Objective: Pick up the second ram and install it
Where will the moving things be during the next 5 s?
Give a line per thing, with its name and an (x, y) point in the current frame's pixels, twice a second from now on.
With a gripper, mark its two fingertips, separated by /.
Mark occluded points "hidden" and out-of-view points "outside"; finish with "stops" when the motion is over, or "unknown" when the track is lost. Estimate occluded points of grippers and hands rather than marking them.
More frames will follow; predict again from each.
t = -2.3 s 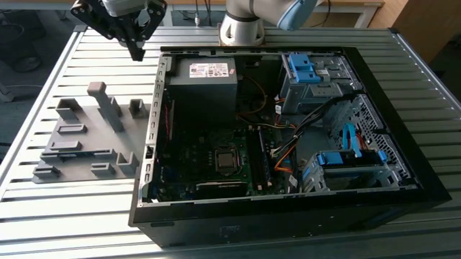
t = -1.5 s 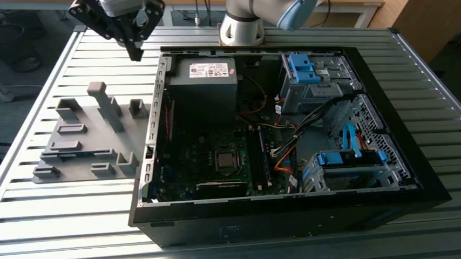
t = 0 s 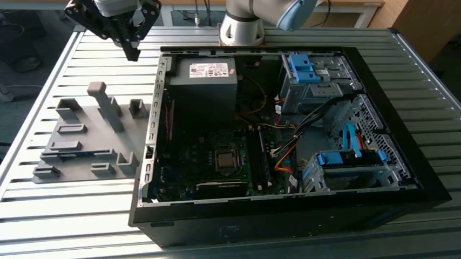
gripper: (135, 62)/(134, 62) (134, 62)/(133, 62) (133, 62)/(132, 62) (132, 63)/(131, 63) (131, 63)/(130, 63) (130, 63)/(129, 63) (128, 63)/(128, 63) stops

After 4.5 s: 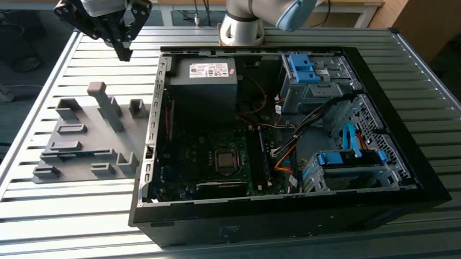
gripper: (127, 63)/(126, 63) (125, 63)/(125, 63) (124, 63)/(124, 63) (124, 63)/(124, 63) (123, 63)/(123, 63) (119, 63)/(119, 63) (116, 63)/(115, 63) (115, 64)/(114, 64) (113, 66)/(113, 66) (108, 67)/(107, 67) (102, 67)/(102, 67)

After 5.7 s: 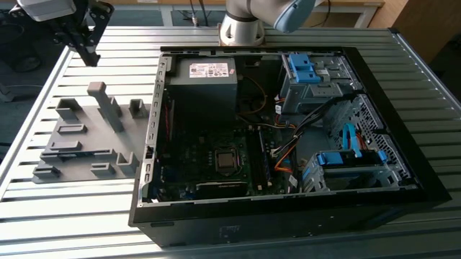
gripper: (94, 68)/(94, 68) (92, 70)/(92, 70) (88, 72)/(88, 72) (80, 73)/(80, 73) (74, 73)/(74, 73) (68, 74)/(67, 74) (58, 75)/(58, 75) (47, 77)/(46, 77) (33, 79)/(33, 79) (29, 79)/(28, 79) (27, 79)/(27, 79)

